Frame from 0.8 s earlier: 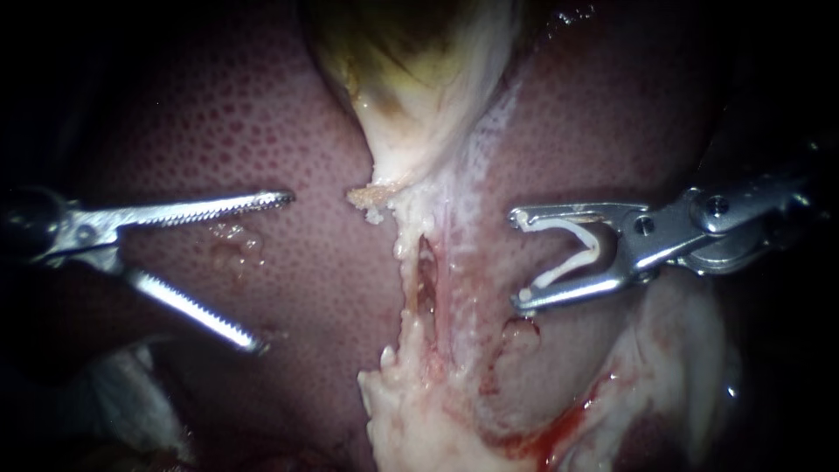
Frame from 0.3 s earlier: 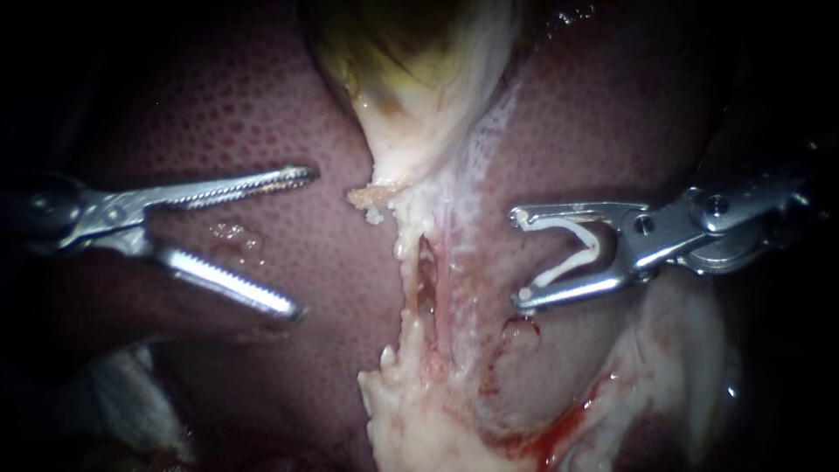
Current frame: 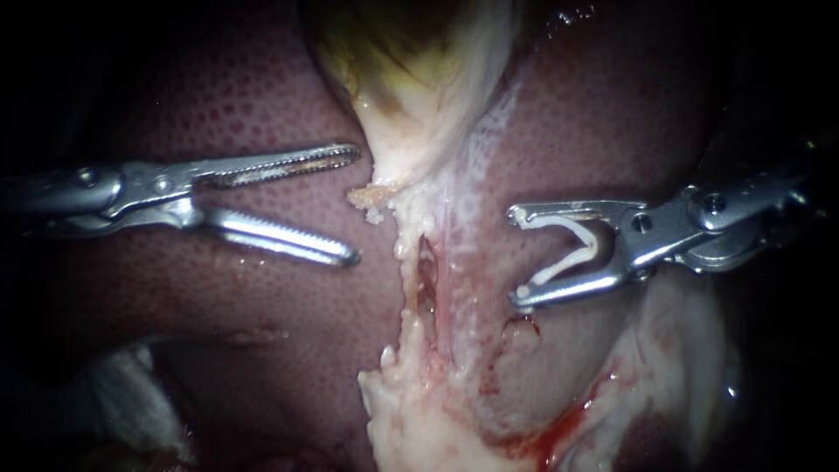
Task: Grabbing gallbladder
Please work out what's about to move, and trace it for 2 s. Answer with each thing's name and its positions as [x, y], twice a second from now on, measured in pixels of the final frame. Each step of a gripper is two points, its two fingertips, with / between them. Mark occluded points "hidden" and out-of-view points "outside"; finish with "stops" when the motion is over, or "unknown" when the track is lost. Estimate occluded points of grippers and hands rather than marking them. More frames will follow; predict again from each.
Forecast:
yellow-green gallbladder: [410, 75] [410, 75] [412, 72] [400, 73] [391, 73]
left gripper: [359, 153]/[357, 260] [392, 146]/[393, 205] [395, 159]/[397, 167] [360, 161]/[363, 169] [333, 163]/[336, 172]

